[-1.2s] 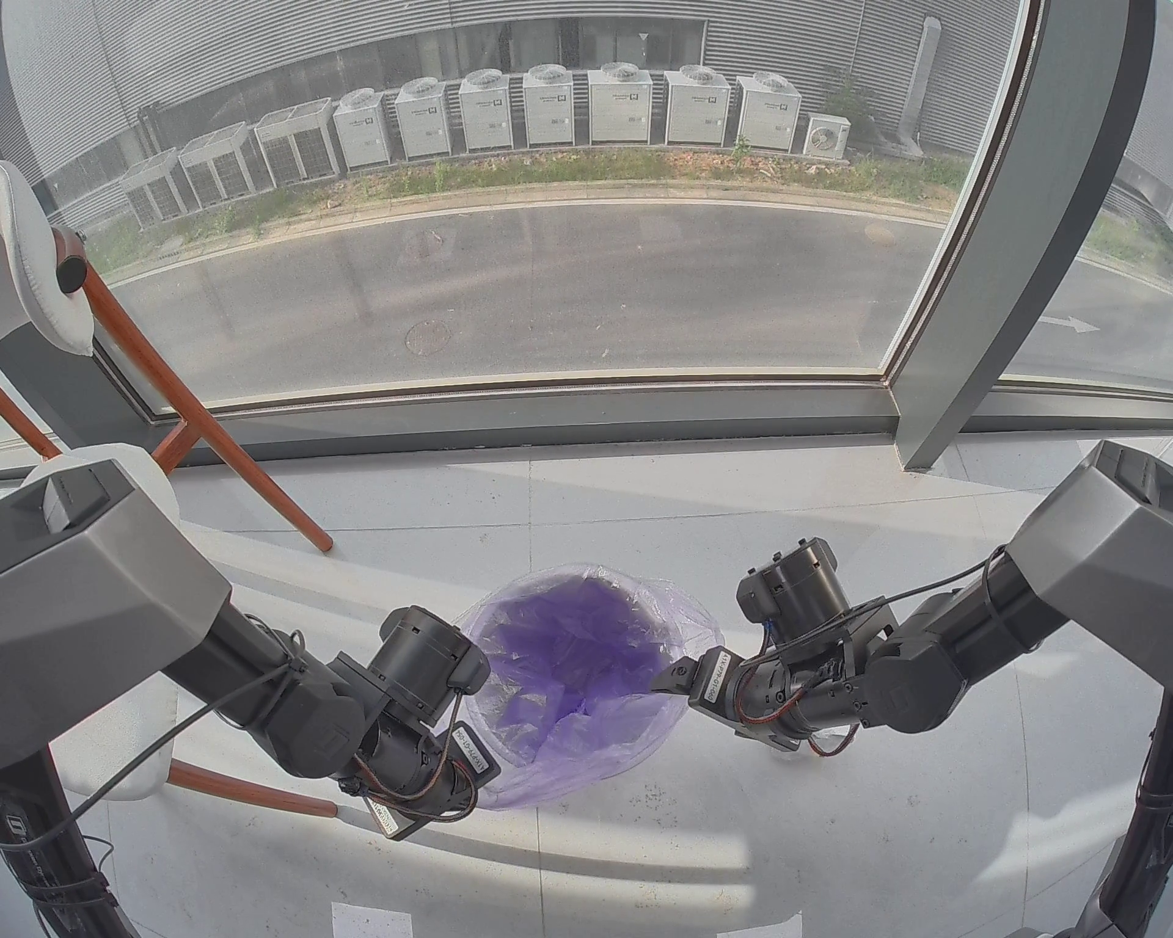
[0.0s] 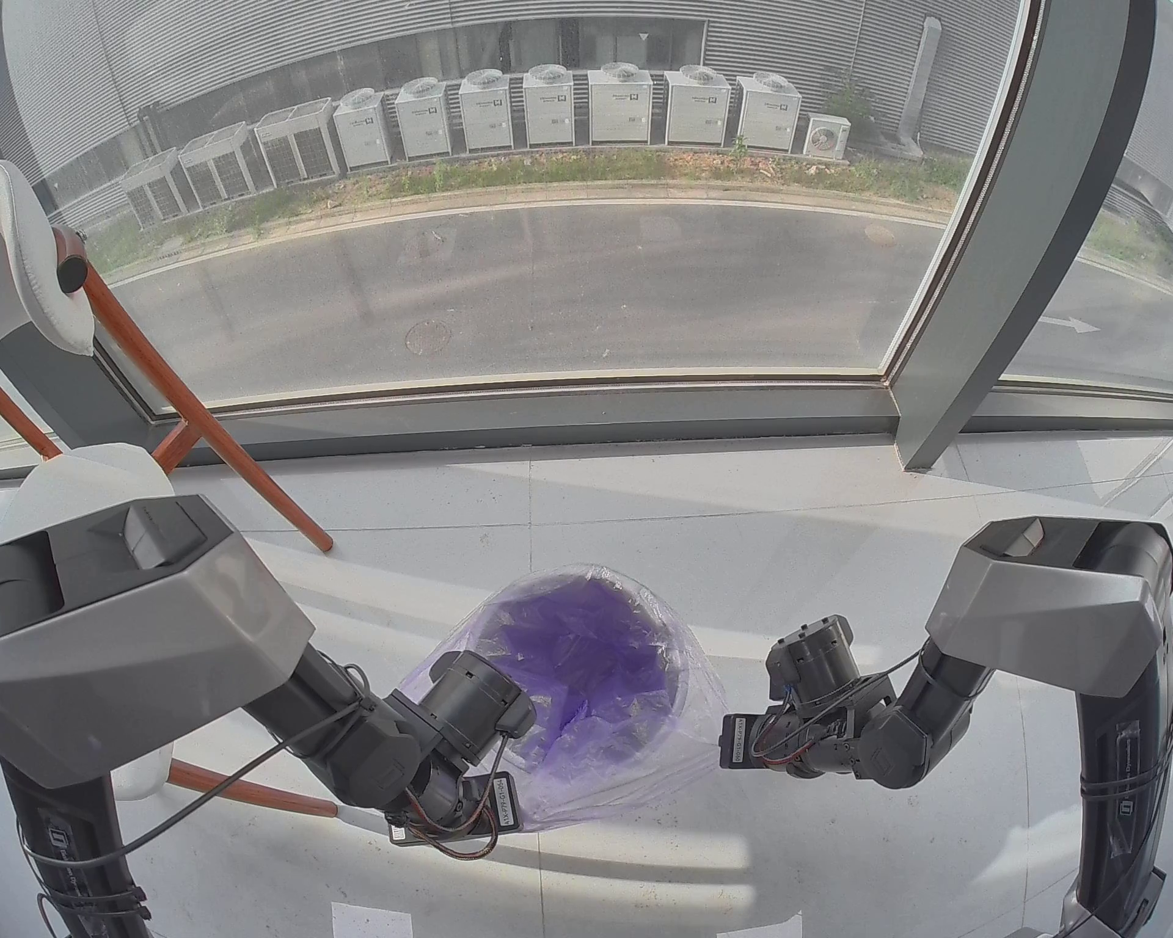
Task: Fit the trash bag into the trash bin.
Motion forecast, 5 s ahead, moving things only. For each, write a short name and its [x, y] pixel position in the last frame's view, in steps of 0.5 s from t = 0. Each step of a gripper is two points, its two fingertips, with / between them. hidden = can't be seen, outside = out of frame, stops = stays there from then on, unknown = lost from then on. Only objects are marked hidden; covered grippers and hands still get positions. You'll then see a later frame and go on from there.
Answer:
purple trash bag: [566, 696] [569, 697] [571, 697] [574, 698] [574, 690] [573, 654] [571, 589] [570, 575] stops
crumpled white paper: [810, 729] [810, 729] [810, 729] [810, 729] [810, 723] [808, 697] [803, 650] [803, 640] [803, 639] [804, 614] [805, 583]
robot's left gripper: [453, 834]/[508, 826] [409, 790]/[513, 764] [470, 719]/[569, 655] [503, 787]/[599, 736] [513, 761]/[601, 711] [465, 709]/[551, 641] [463, 647]/[543, 566] [456, 607]/[530, 518] [451, 605]/[525, 516] [440, 598]/[513, 509] [422, 588]/[493, 497]
robot's right gripper: [724, 742]/[727, 742] [725, 746]/[729, 746] [684, 731]/[760, 743] [793, 652]/[858, 676] [832, 650]/[890, 663] [826, 641]/[878, 670] [820, 604]/[861, 659] [807, 572]/[843, 633] [797, 606]/[838, 658] [800, 615]/[830, 653] [830, 583]/[833, 588]

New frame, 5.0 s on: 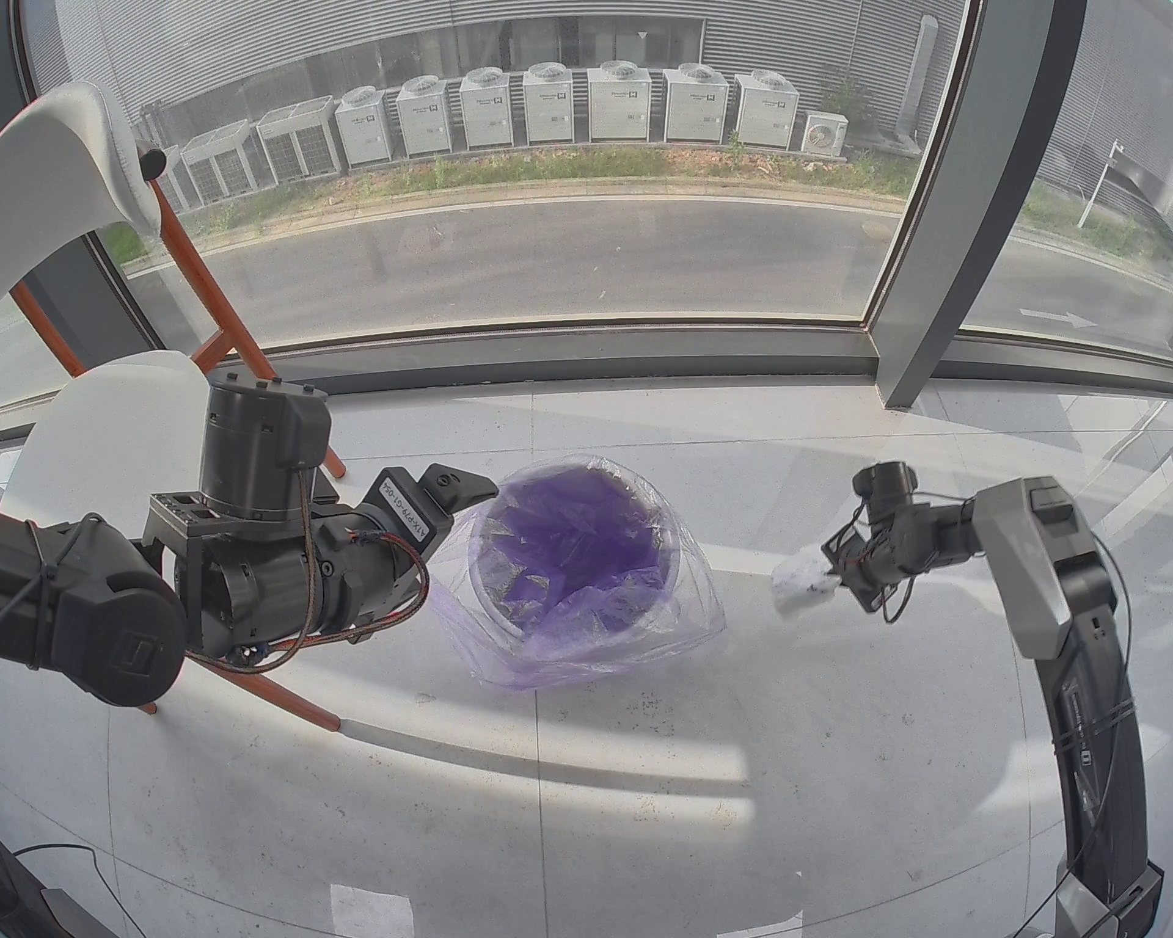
crumpled white paper: [805, 583] [707, 543] [609, 503] hidden hidden hidden hidden hidden hidden hidden hidden
robot's left gripper: [422, 588]/[493, 497] [395, 562]/[457, 466] [328, 522]/[377, 421] [317, 512]/[365, 409] [273, 478]/[316, 371] [144, 444]/[185, 347] [56, 583]/[100, 536] [55, 729]/[122, 769] [67, 779]/[151, 838] [62, 789]/[148, 837] [63, 791]/[150, 839]
robot's right gripper: [830, 583]/[833, 588] [771, 404]/[775, 411] [608, 443]/[613, 450] [611, 494]/[620, 505] [625, 391]/[685, 473] [864, 178]/[937, 297] [1170, 397]/outside [1152, 690]/outside [1117, 764]/[1172, 741] [1096, 787]/[1162, 739] [1104, 784]/[1167, 740]

